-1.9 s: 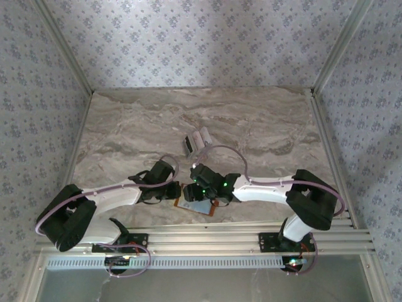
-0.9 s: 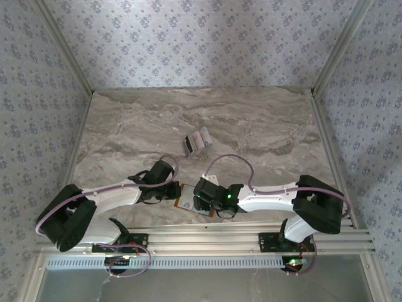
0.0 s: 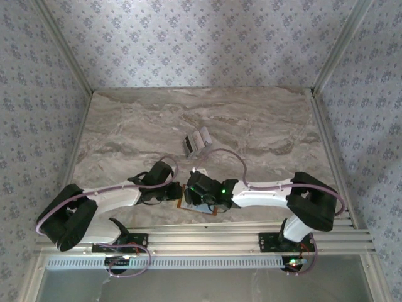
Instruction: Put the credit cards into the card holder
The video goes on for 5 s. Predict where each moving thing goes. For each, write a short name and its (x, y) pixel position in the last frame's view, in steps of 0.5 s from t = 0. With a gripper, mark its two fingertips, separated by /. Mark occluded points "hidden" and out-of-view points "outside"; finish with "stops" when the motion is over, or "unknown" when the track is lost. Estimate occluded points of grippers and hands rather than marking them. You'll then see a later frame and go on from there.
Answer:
robot's left gripper: (181, 194)/(182, 194) (175, 196)/(178, 195) (164, 199)/(172, 197) (158, 199)/(169, 197) (162, 194)/(174, 191) (171, 192)/(184, 191) (171, 192)/(183, 193) stops
robot's right gripper: (188, 195)/(195, 194) (178, 194)/(189, 192) (174, 194)/(185, 193) (172, 194)/(184, 193) (182, 185)/(195, 183) (200, 171)/(215, 169) (211, 150)/(224, 150) (204, 136)/(215, 136) (203, 136)/(212, 136) (200, 138)/(208, 138) (198, 138)/(205, 138)

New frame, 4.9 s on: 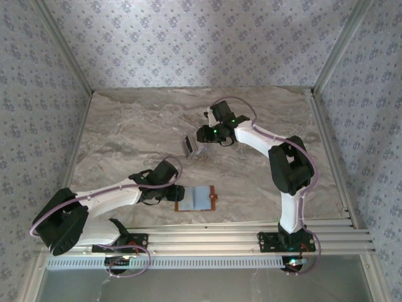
white credit card: (203, 137) (203, 137) (202, 137) (203, 135) (208, 131) (209, 143) (206, 167) (203, 184) (200, 191) (202, 194) (203, 198)
robot's right gripper: (199, 138)/(205, 138) (199, 138)/(204, 138) (201, 138)/(203, 138) (206, 134)/(207, 134) (210, 131)/(211, 131) (217, 132)/(218, 132) (209, 169)/(209, 169) (208, 186)/(209, 186) (203, 191)/(203, 191) (204, 196)/(205, 196) (209, 197)/(210, 197)

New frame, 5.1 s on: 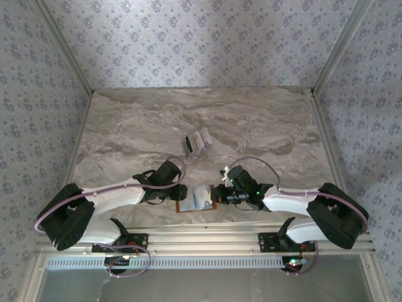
robot's right gripper: (210, 196)/(210, 196) (210, 196)/(210, 196) (209, 197)/(209, 197) (209, 200)/(209, 200) (208, 202)/(209, 202) (207, 202)/(207, 202) (204, 198)/(205, 198) stops

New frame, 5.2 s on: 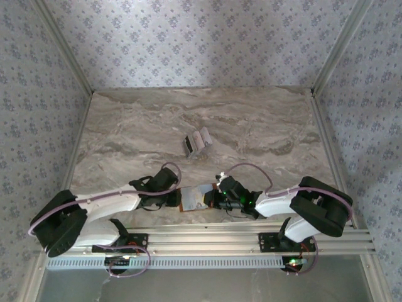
robot's right gripper: (203, 199)/(204, 199) (198, 196)/(199, 196) (196, 198)/(197, 198) (201, 195)/(209, 194) (207, 187)/(215, 185) (204, 185)/(212, 182) (203, 187)/(211, 184) (204, 186)/(205, 186) (200, 184)/(201, 184) (189, 192)/(195, 191) (187, 201)/(195, 200)

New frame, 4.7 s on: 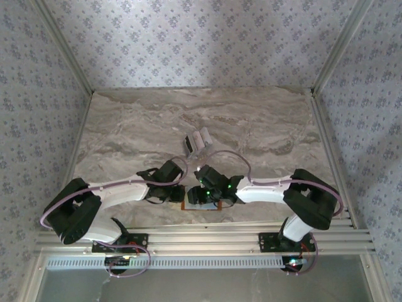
pale pink patterned credit card: (198, 140) (198, 140) (198, 140) (198, 140) (198, 140) (198, 140) (198, 140) (199, 139) (200, 138) (202, 136) (205, 133)
robot's left gripper: (179, 197)/(182, 197) (179, 197)/(182, 197) (175, 193)/(179, 193) (165, 185)/(173, 185) stops
robot's right gripper: (189, 198)/(197, 197) (187, 200)/(196, 198) (186, 195)/(197, 192) (196, 160)/(210, 158) (201, 135)/(214, 134) (198, 138)/(208, 137) (197, 138)/(205, 138) (198, 138)/(204, 138) (201, 137)/(203, 137) (204, 136)/(205, 136) (208, 133)/(208, 133)

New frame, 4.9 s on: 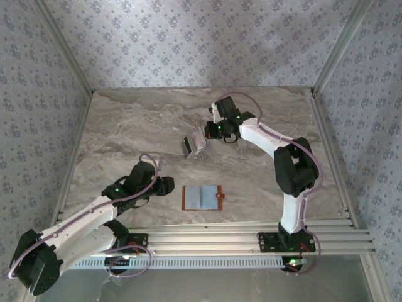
pale pink patterned credit card: (203, 134) (212, 131) (214, 155) (212, 184) (209, 196) (205, 201) (203, 199) (200, 195) (197, 196) (193, 197) (192, 198)
robot's left gripper: (163, 182)/(172, 182) (163, 183)/(174, 183) (169, 190)/(181, 191) (178, 188)/(189, 191) (177, 189)/(186, 192) (177, 189)/(186, 191) (177, 189)/(186, 191) (177, 189)/(186, 192) (178, 191)/(187, 193) (175, 187)/(179, 187) (175, 196)/(176, 196)
robot's right gripper: (206, 134)/(207, 134) (213, 128)/(214, 128) (220, 146)/(220, 146) (219, 185)/(219, 185) (213, 196)/(214, 195) (210, 200)/(211, 200) (208, 198)/(208, 198) (204, 193)/(204, 193) (201, 196)/(202, 197) (201, 196)/(201, 196) (198, 197)/(198, 197)

